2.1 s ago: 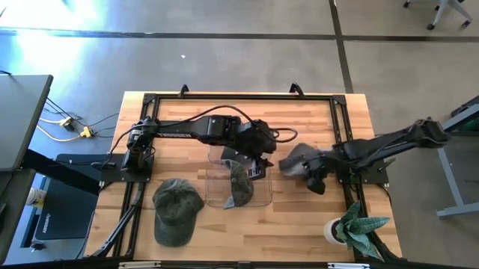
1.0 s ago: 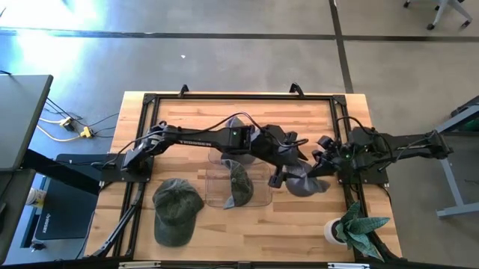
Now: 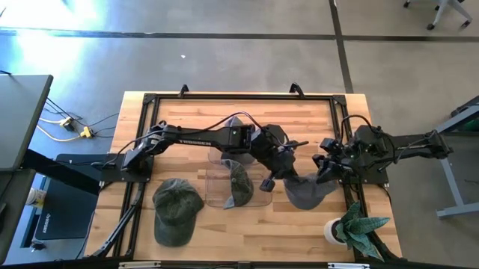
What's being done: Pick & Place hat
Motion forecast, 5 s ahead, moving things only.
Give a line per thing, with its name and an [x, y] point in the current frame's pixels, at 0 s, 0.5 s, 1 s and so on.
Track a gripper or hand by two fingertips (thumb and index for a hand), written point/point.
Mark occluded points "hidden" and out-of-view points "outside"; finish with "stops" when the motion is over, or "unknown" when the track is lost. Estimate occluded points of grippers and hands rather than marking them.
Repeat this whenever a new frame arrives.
gray baseball cap: [309, 190] [298, 188] [284, 189] [276, 189] [288, 190] [301, 196] [305, 196] [304, 195] [304, 194] [305, 189] [307, 188]
robot's left gripper: [300, 182]/[299, 183] [293, 185]/[293, 185] [290, 189]/[290, 189] [283, 181]/[283, 181] [289, 179]/[289, 180] [298, 177]/[296, 181] [304, 166]/[298, 180] [298, 188]/[291, 196] [290, 198]/[290, 198] [300, 185]/[293, 190] [300, 163]/[290, 173]
robot's right gripper: [317, 182]/[315, 181] [321, 180]/[312, 176] [314, 177]/[308, 172] [300, 178]/[294, 165] [303, 190]/[302, 187] [315, 195]/[315, 195] [316, 190]/[316, 190] [317, 190]/[317, 190] [323, 187]/[323, 187] stops

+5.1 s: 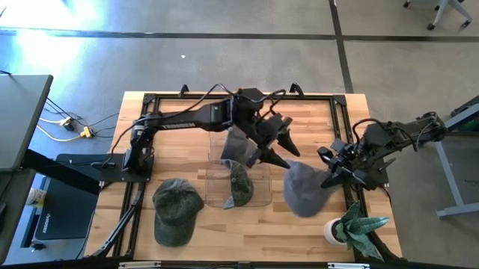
gray baseball cap: [308, 188] [309, 187] [310, 190] [309, 192] [306, 193] [303, 193] [296, 195] [292, 194] [294, 192] [299, 190] [301, 186]
robot's left gripper: [300, 158]/[291, 169] [303, 165]/[294, 178] [310, 168]/[304, 180] [307, 174]/[299, 185] [308, 178]/[303, 185] [304, 184]/[304, 185] [299, 188]/[299, 188] [300, 187]/[300, 187] [299, 188]/[299, 188] [302, 183]/[302, 183] [312, 164]/[307, 173]
robot's right gripper: [322, 187]/[322, 187] [322, 187]/[322, 187] [322, 187]/[322, 187] [323, 188]/[322, 188] [323, 188]/[322, 187] [332, 196]/[328, 194] [328, 200]/[322, 195] [322, 186]/[315, 176] [325, 199]/[312, 188] [322, 195]/[321, 194] [319, 185]/[319, 185]

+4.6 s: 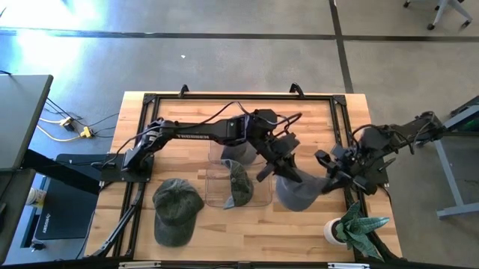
gray baseball cap: [300, 189] [301, 185] [301, 181] [303, 183] [304, 187] [303, 182] [287, 149] [254, 130] [252, 129] [253, 134] [251, 138]
hand on the left: outside outside outside outside outside outside outside outside outside [367, 52]/[369, 59] [319, 45]/[323, 54]
robot's left gripper: [302, 181]/[301, 181] [314, 161]/[310, 172] [309, 165]/[307, 175] [307, 174]/[305, 184] [309, 181]/[307, 186] [309, 186]/[309, 186] [295, 132]/[295, 132] [263, 113]/[263, 113] [259, 115]/[259, 115] [264, 122]/[264, 122] [267, 126]/[267, 126]
robot's right gripper: [323, 193]/[322, 192] [318, 186]/[318, 185] [313, 185]/[313, 185] [312, 183]/[311, 183] [312, 183]/[311, 182] [315, 181]/[313, 178] [331, 152]/[329, 145] [335, 147]/[333, 141] [340, 152]/[338, 146] [343, 153]/[340, 147] [344, 153]/[342, 147]

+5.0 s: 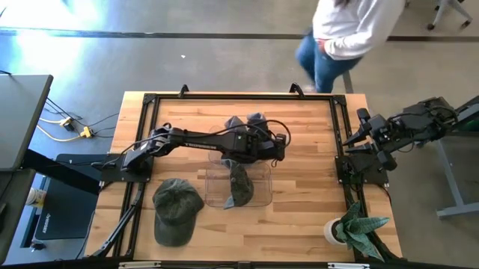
hand on the left: [319, 45]/[323, 54] [268, 32]/[274, 40] [219, 31]/[225, 38] [170, 32]/[174, 38] [120, 34]/[123, 40] [90, 29]/[90, 35] [84, 14]/[81, 21] [77, 6]/[74, 13] stops
robot's left gripper: [267, 126]/[267, 126] [260, 129]/[260, 129] [252, 133]/[261, 134] [238, 136]/[250, 138] [262, 135]/[268, 136] [257, 148]/[257, 148] [245, 145]/[246, 145] [240, 146]/[240, 146] [249, 157]/[249, 157] [242, 158]/[242, 158] [250, 163]/[250, 163]

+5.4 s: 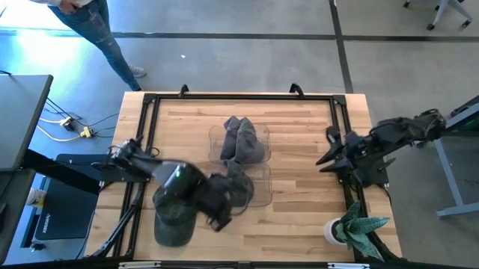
dark green baseball cap: [177, 211] [177, 211] [177, 211] [178, 214] [178, 211] [181, 201] [192, 193] [196, 196] [189, 204] [188, 203] [190, 209]
robot's left gripper: [217, 202]/[217, 202] [166, 199]/[173, 207] [155, 185]/[164, 196] [165, 195]/[170, 202] [167, 203]/[167, 204] [171, 204]/[171, 204] [176, 195]/[176, 195] [184, 196]/[184, 196] [186, 189]/[186, 189] stops
robot's right gripper: [319, 171]/[316, 165] [284, 187]/[281, 181] [258, 188]/[256, 182] [252, 189]/[251, 184] [253, 189]/[252, 184] [254, 175]/[253, 170] [245, 186]/[242, 169] [221, 189]/[217, 172] [212, 199]/[208, 184] [209, 204]/[204, 185] [212, 218]/[211, 217]

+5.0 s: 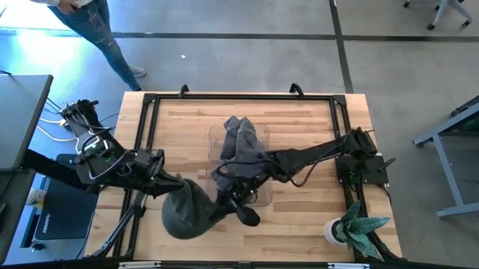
dark green baseball cap: [190, 209] [251, 243] [255, 238] [262, 239] [270, 243] [272, 243] [271, 241] [270, 239] [269, 237] [266, 235] [264, 238]
hand on the left: [79, 5]/[76, 12] [78, 6]/[75, 13] [77, 6]/[74, 13] [78, 6]/[75, 13] [78, 6]/[75, 13] [78, 6]/[75, 13] [78, 6]/[75, 12] [78, 5]/[75, 12] [79, 5]/[76, 12] [79, 9]/[76, 16] [91, 16]/[88, 23]
robot's left gripper: [186, 186]/[186, 186] [207, 190]/[206, 202] [236, 208]/[225, 228] [253, 212]/[242, 229] [263, 219]/[252, 235] [264, 229]/[250, 243] [253, 240]/[252, 240] [252, 249]/[252, 249] [264, 240]/[264, 240] [263, 233]/[263, 233] [258, 231]/[256, 234]
robot's right gripper: [212, 218]/[211, 217] [252, 234]/[251, 234] [262, 233]/[262, 233] [270, 235]/[270, 235] [279, 244]/[279, 244] [282, 239]/[282, 239] [295, 244]/[295, 244] [289, 240]/[285, 235] [281, 229]/[273, 212] [293, 240]/[285, 230] [284, 235]/[284, 235]

